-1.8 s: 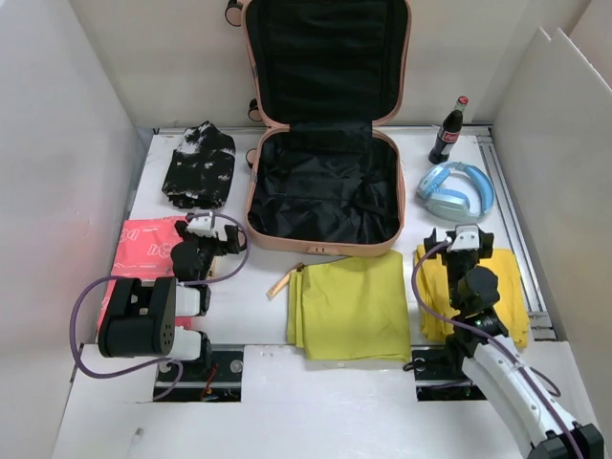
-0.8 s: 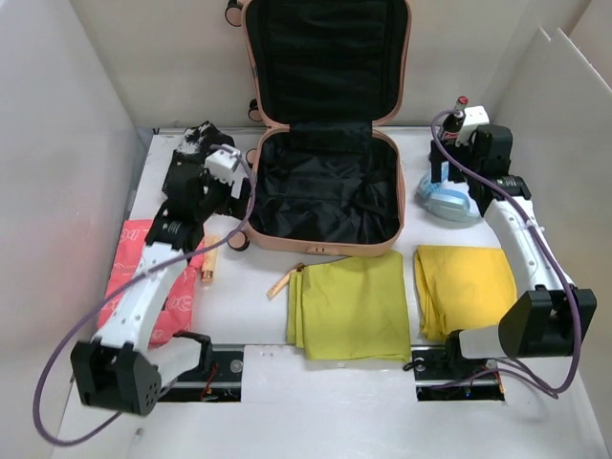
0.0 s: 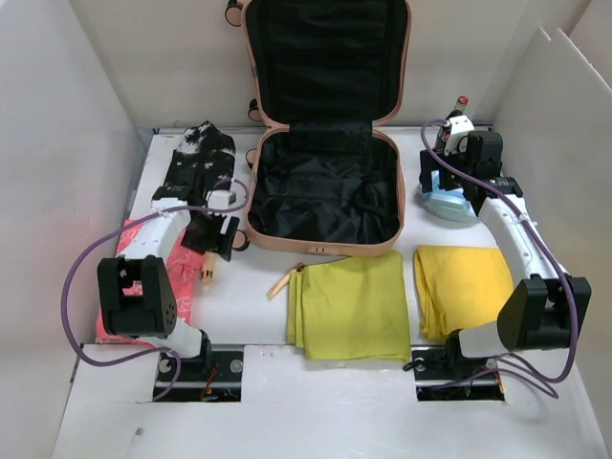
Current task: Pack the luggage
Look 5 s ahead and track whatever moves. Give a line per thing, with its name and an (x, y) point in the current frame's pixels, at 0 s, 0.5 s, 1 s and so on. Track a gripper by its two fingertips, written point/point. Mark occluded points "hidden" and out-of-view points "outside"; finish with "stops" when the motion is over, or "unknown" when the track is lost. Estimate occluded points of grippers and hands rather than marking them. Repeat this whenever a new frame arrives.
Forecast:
wide beige cosmetic tube: (209, 259) (210, 260) (211, 261) (214, 261) (212, 233) (233, 184) (282, 140) (307, 153) (312, 157) (310, 164) (310, 166)
robot's left gripper: (205, 252)/(228, 258) (202, 265)/(220, 271) (204, 264)/(222, 271) (210, 273)/(227, 279) (211, 270)/(221, 273) (207, 187)/(218, 189) (283, 151)/(292, 154) (293, 160)/(299, 167) (288, 148)/(296, 168) (271, 116)/(295, 139) (234, 155)/(264, 172)
robot's right gripper: (420, 177)/(452, 170) (418, 179)/(449, 172) (420, 179)/(451, 171) (423, 178)/(455, 170) (426, 177)/(458, 170) (424, 176)/(456, 169) (424, 176)/(456, 170) (433, 173)/(466, 164) (430, 171)/(462, 161) (447, 173)/(480, 167) (433, 157)/(461, 151)

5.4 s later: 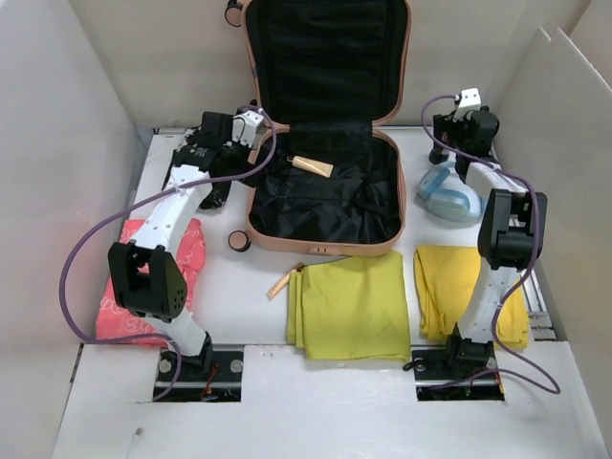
cola bottle: (448, 131) (448, 131) (448, 131) (448, 132) (412, 139) (376, 145) (339, 152) (340, 160) stops
robot's left gripper: (224, 162)/(256, 176) (222, 161)/(255, 176) (222, 162)/(255, 176) (222, 162)/(255, 176) (221, 164)/(254, 178) (205, 176)/(238, 187) (201, 178)/(234, 188) (215, 197)/(243, 212) (229, 218)/(246, 242) (224, 221)/(239, 247) (258, 253)/(267, 285)
robot's right gripper: (437, 130)/(467, 124) (436, 124)/(465, 120) (440, 121)/(458, 118) (436, 124)/(454, 119) (424, 104)/(443, 94) (332, 132)/(343, 114) (343, 154)/(351, 138) (336, 167)/(347, 141) (341, 154)/(357, 129) (367, 149)/(391, 130) (388, 157)/(416, 144)

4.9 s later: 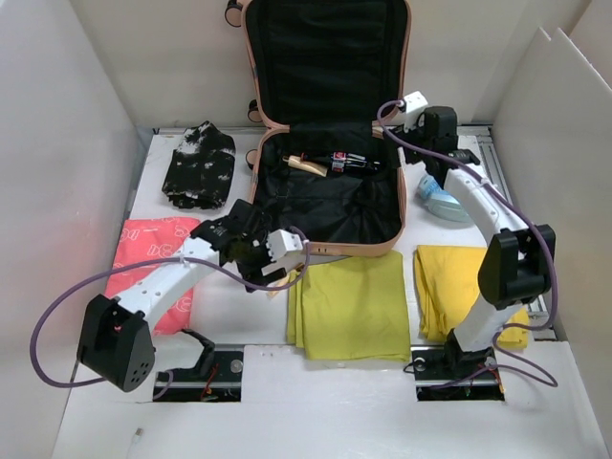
slim beige cosmetic tube: (285, 280) (285, 280) (277, 281) (262, 269) (248, 230) hidden hidden (301, 168) stops
light blue headphones: (455, 192) (455, 192) (455, 192) (455, 192) (455, 192) (455, 192) (455, 192) (457, 188) (462, 175) (414, 131) (349, 110)
robot's left gripper: (257, 253)/(266, 285) (275, 273)/(282, 306) (283, 278)/(285, 286) (247, 276)/(249, 279) (267, 188)/(268, 192) (288, 160)/(289, 162) (287, 148)/(291, 171) (274, 135)/(283, 162) (259, 121)/(277, 149) (214, 156)/(240, 174) (211, 162)/(239, 178)
robot's right gripper: (390, 153)/(418, 141) (397, 172)/(429, 161) (423, 184)/(459, 175) (424, 180)/(460, 170) (420, 149)/(453, 138) (422, 145)/(450, 139) (426, 156)/(455, 156) (421, 174)/(448, 179) (425, 183)/(438, 184) (383, 140)/(395, 130) (323, 162)/(331, 150)

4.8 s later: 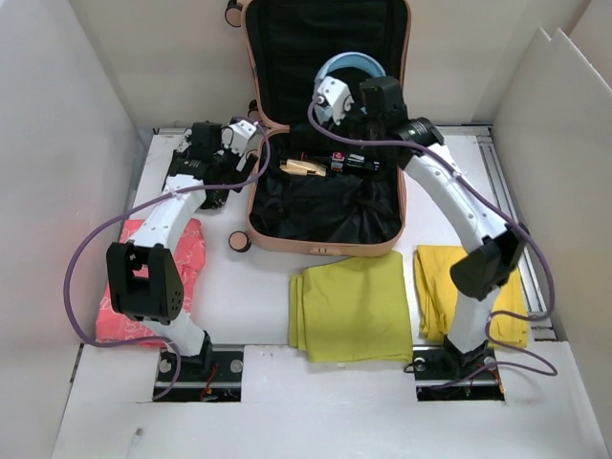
light blue headphones: (350, 91) (346, 156) (350, 187) (348, 193) stops
folded yellow cloth: (471, 295) (471, 295) (471, 295) (471, 295) (471, 295) (471, 295) (467, 282) (459, 255) (449, 224) (446, 212) (445, 212)
robot's left gripper: (212, 162)/(240, 178) (210, 163)/(239, 179) (211, 164)/(239, 180) (212, 167)/(240, 182) (215, 179)/(242, 194) (226, 184)/(253, 197) (226, 183)/(253, 196) (220, 183)/(248, 195) (206, 180)/(235, 192) stops
robot's right gripper: (330, 142)/(339, 128) (330, 208)/(338, 199) (338, 212)/(346, 204) (329, 216)/(341, 205) (341, 207)/(362, 192) (434, 216)/(466, 221) (467, 243)/(486, 272) (440, 247)/(454, 273) (420, 189)/(439, 208) (467, 200)/(494, 209) (457, 218)/(484, 225)

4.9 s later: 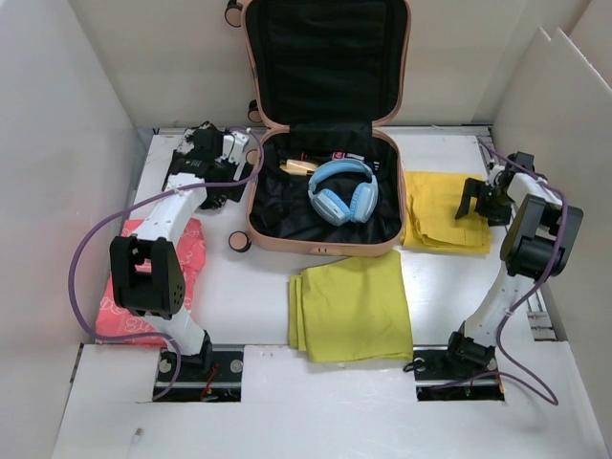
folded yellow cloth: (446, 212) (445, 212) (449, 207) (457, 197) (461, 185) (372, 130) (341, 149) (344, 183) stops
robot's left gripper: (207, 181)/(236, 193) (209, 175)/(237, 187) (207, 175)/(235, 188) (208, 175)/(236, 188) (212, 175)/(240, 188) (211, 174)/(239, 188) (202, 173)/(231, 186) (201, 172)/(231, 185) (221, 174)/(247, 188) (262, 197)/(281, 219) (265, 240)/(281, 263)
robot's right gripper: (457, 218)/(483, 225) (465, 220)/(494, 225) (460, 218)/(461, 219) (461, 212)/(466, 213) (479, 178)/(484, 179) (411, 103)/(418, 102) (326, 144)/(330, 143) (372, 181)/(376, 182) (382, 163)/(404, 159) (350, 187)/(350, 187) (363, 194)/(392, 186)

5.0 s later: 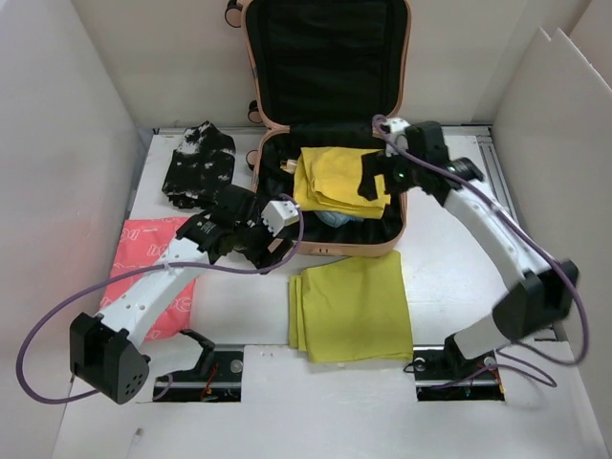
folded olive green cloth: (351, 309) (351, 309) (350, 309) (344, 310) (333, 334) (326, 249) (329, 183) (335, 181) stops
robot's left gripper: (264, 239)/(280, 263) (288, 254)/(302, 277) (286, 252)/(302, 275) (281, 248)/(298, 270) (239, 218)/(264, 232) (225, 209)/(253, 222) (215, 206)/(244, 218) (215, 202)/(244, 214) (248, 159)/(275, 176) (313, 171)/(331, 186) (303, 163)/(324, 178)
robot's right gripper: (359, 193)/(387, 184) (390, 286)/(419, 288) (373, 274)/(392, 273) (381, 279)/(381, 279) (352, 287)/(354, 286) (309, 198)/(310, 196) (364, 142)/(365, 142) (365, 151)/(384, 153) (372, 138)/(388, 133) (355, 174)/(362, 173) (350, 166)/(367, 162)

